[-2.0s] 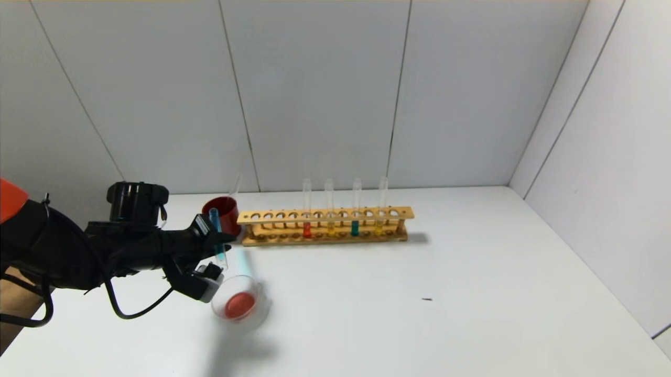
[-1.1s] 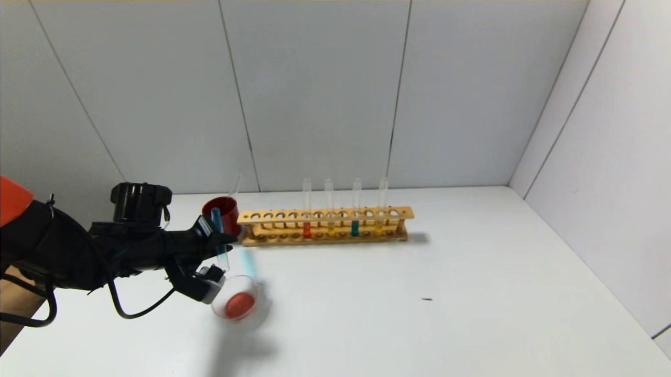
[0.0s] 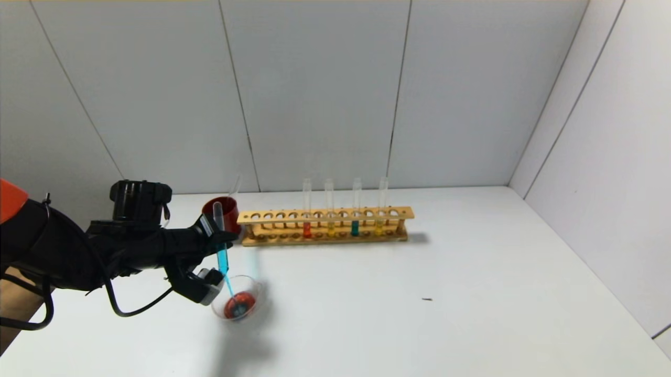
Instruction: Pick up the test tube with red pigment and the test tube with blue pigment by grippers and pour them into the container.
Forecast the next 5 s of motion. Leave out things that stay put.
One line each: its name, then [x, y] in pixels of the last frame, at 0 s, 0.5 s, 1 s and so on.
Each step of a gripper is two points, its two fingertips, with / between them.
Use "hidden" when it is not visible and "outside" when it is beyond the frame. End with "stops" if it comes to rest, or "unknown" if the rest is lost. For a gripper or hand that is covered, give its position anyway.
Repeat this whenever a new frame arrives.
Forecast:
test tube with blue pigment: [221, 238] [221, 236] [221, 233] [221, 228] [221, 226] [221, 223] [221, 221] [217, 219] [206, 205] [203, 171] [206, 160]
robot's left gripper: [235, 236]/[230, 242] [234, 234]/[230, 239] [235, 232]/[230, 237] [235, 228]/[230, 233] [235, 225]/[230, 229] [236, 223]/[231, 227] [235, 221]/[231, 225] [233, 223]/[229, 229] [224, 195]/[225, 204] [225, 149]/[232, 154] [205, 139]/[212, 142]

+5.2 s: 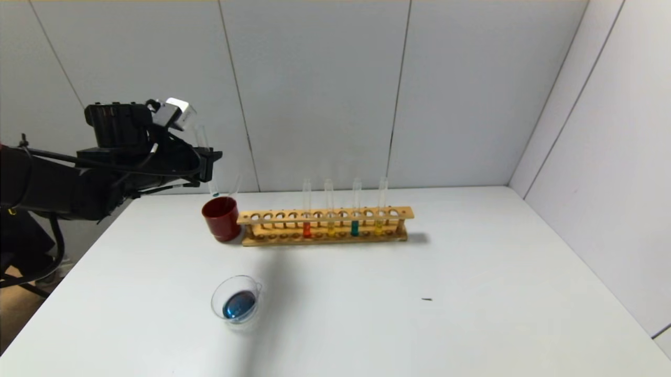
test tube with blue pigment: [207, 161] [213, 180] [217, 192] [221, 199] [225, 203] [231, 204] [236, 206] stops
robot's left gripper: [211, 147]/[217, 149] [214, 165]/[220, 167] [220, 177]/[226, 179] [221, 180]/[227, 182] [211, 177]/[238, 185] [192, 151]/[229, 161] [114, 96]/[166, 107] outside outside outside outside

